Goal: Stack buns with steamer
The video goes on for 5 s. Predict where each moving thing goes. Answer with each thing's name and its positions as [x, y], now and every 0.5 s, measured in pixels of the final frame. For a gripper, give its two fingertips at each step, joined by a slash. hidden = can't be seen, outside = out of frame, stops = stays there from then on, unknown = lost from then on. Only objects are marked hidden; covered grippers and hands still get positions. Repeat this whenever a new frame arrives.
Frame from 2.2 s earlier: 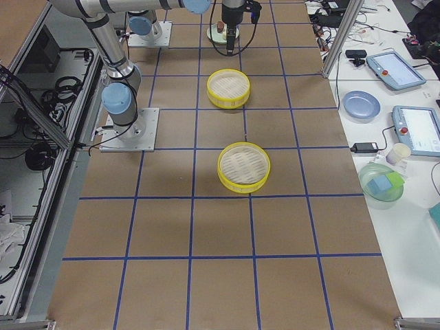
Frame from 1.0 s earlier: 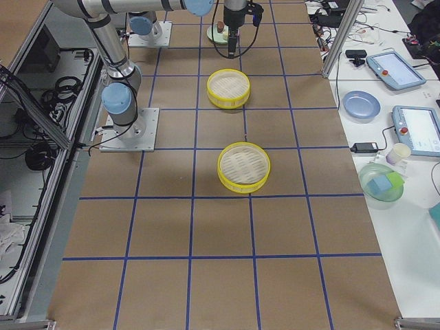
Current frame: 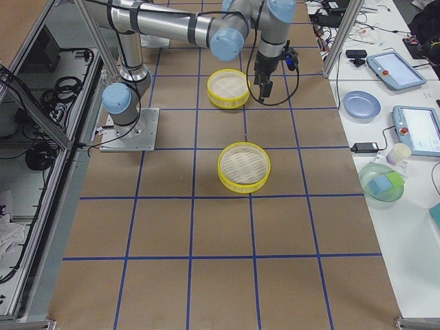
yellow steamer basket: [243, 167] [243, 167] [243, 167] [243, 163] [243, 154] [242, 141] [240, 114] [237, 86] [237, 76] [235, 76] [231, 77]
white bun: hidden hidden hidden [229, 32] [233, 28] [236, 25] hidden hidden hidden hidden hidden
right gripper: [261, 102]/[265, 97] [263, 136]/[264, 131] [265, 170]/[262, 165] [264, 183]/[261, 179] [262, 174]/[259, 171] [258, 161]/[257, 158] [250, 133]/[249, 130] [241, 105]/[241, 102] [238, 94]/[238, 91] [234, 92]/[235, 89] [231, 92]/[232, 89]
left gripper: outside outside outside [229, 34]/[229, 29] [233, 29]/[233, 25] [235, 25]/[236, 21] outside outside outside outside outside

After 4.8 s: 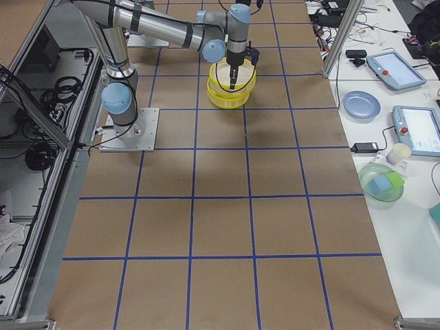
right gripper: [232, 92]/[232, 89] [230, 92]/[231, 89] [229, 92]/[230, 89] [229, 94]/[230, 90] [231, 95]/[231, 91] [232, 80]/[233, 76] [234, 60]/[234, 57] [236, 41]/[236, 38] [235, 45]/[235, 41] stops
left gripper: outside outside outside [224, 27]/[224, 22] [221, 29]/[221, 24] outside outside outside outside [231, 57]/[231, 53] [238, 46]/[238, 42]

